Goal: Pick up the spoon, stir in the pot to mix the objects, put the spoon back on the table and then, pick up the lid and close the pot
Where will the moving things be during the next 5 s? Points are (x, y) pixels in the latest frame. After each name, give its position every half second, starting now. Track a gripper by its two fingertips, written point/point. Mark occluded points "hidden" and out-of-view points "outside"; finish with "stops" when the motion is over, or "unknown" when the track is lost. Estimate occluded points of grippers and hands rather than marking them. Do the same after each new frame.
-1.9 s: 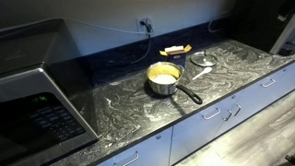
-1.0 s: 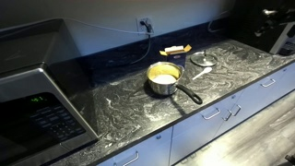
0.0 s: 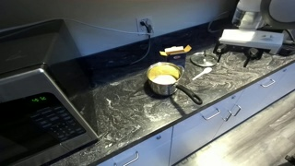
white plastic spoon: (203, 73) (203, 73) (203, 73) (203, 73) (203, 73) (203, 73) (203, 73) (203, 73) (204, 72) (212, 66) (201, 62)
gripper: (243, 64)/(219, 60) (244, 68)/(222, 61) (229, 75)/(211, 66) (217, 76)/(201, 68) (211, 74)/(197, 66) (208, 75)/(194, 68) (204, 77)/(194, 71) (201, 76)/(198, 75) (202, 75)/(200, 74) (212, 67)/(210, 66) (203, 61)/(201, 59)

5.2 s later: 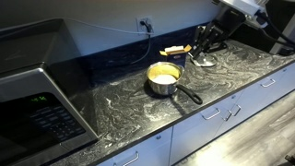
white plastic spoon: (195, 60) (190, 59) (182, 59) (169, 60) (163, 66) (159, 72) (159, 74) (161, 74) (162, 73) (160, 73) (157, 75)
gripper: (194, 59)/(192, 57) (193, 59)/(191, 57) (181, 59)/(180, 57) (166, 56)/(166, 54) (161, 64)/(160, 62) (157, 69)/(157, 68) (156, 73)/(156, 71) (160, 71)/(159, 70) (162, 70)/(162, 69) (159, 71)/(158, 70) (155, 73)/(154, 72)

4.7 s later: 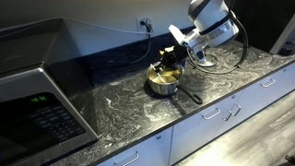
white plastic spoon: (158, 74) (158, 75) (163, 75) (162, 71) (166, 59) (177, 46) (203, 56) (219, 74) (218, 82) (214, 84) (212, 84)
gripper: (157, 72)/(156, 70) (155, 74)/(155, 72) (162, 73)/(161, 72) (162, 70)/(161, 69) (159, 56)/(158, 54) (176, 42)/(175, 40) (200, 54)/(199, 53) (212, 74)/(211, 72) (211, 82)/(210, 81) (208, 84)/(207, 83) (208, 83)/(202, 76)

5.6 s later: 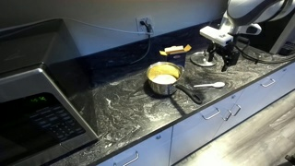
glass pot lid: (204, 59) (204, 59) (204, 59) (204, 59) (204, 59) (204, 59) (205, 59) (208, 59) (208, 53) (214, 49) (215, 49)
gripper: (223, 70)/(210, 61) (222, 72)/(210, 63) (222, 58)/(208, 50) (222, 51)/(207, 47) (218, 49)/(203, 47) (215, 51)/(202, 49) (209, 52)/(205, 51) (212, 51)/(209, 51) (213, 45)/(211, 44) (223, 38)/(220, 37) (220, 39)/(217, 38)

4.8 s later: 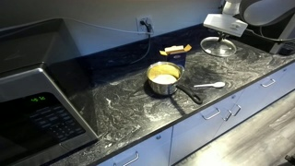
glass pot lid: (218, 47) (210, 51) (209, 53) (187, 63) (171, 66) (165, 67) (165, 67) (165, 69) (165, 71) stops
gripper: (224, 37)/(221, 36) (216, 39)/(213, 38) (215, 42)/(212, 41) (190, 49)/(187, 49) (171, 53)/(168, 53) (166, 54)/(163, 55) (165, 56)/(162, 56) (164, 57)/(161, 58) (163, 60)/(161, 61) stops

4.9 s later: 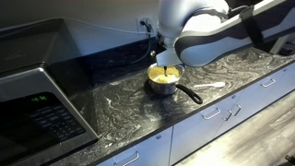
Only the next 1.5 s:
gripper: (164, 63)/(161, 63) (165, 60)/(158, 61) (171, 47)/(153, 50) (199, 33)/(181, 37)

